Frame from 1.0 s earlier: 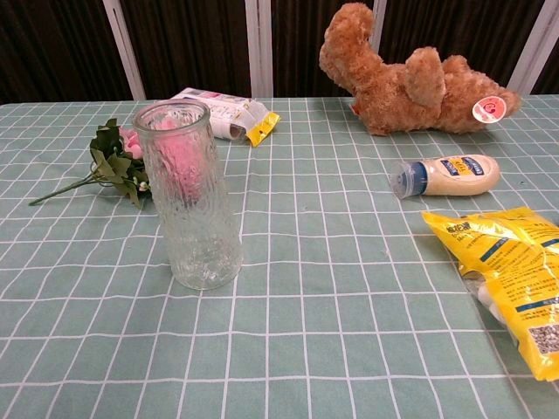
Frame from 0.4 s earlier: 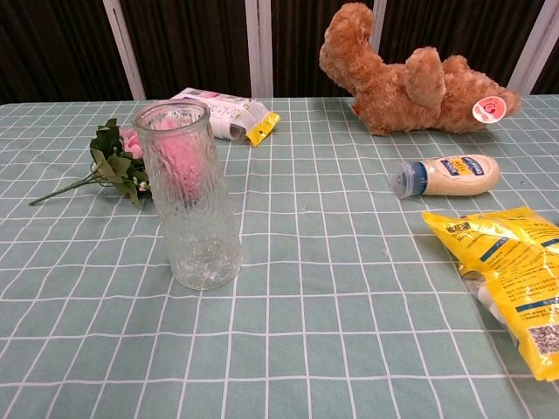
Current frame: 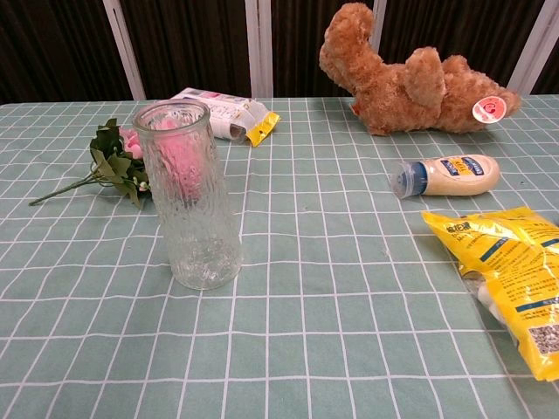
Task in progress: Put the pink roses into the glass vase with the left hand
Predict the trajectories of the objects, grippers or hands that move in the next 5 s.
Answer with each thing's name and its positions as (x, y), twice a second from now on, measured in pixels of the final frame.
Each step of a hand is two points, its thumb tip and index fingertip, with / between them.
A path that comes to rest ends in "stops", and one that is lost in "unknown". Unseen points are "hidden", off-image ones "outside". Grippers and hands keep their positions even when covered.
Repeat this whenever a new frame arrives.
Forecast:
pink rose bouquet: (137, 163) (137, 163) (137, 163) (137, 163) (138, 163) (145, 163) (164, 155) (121, 99) (31, 22) (74, 17) (139, 35)
left robot hand: outside outside (63, 195)/(90, 119) (115, 187)/(134, 115) (144, 197)/(159, 128) (152, 204)/(173, 149) (162, 179)/(175, 150) (150, 150)/(164, 120) outside outside outside

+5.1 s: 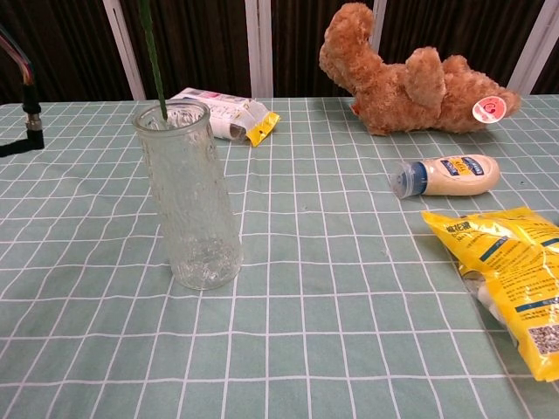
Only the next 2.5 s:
pink rose bouquet: (151, 39) (168, 43) (180, 54) (180, 67) stops
left robot hand: outside outside (177, 37)/(180, 45) (113, 65)/(132, 52) outside outside

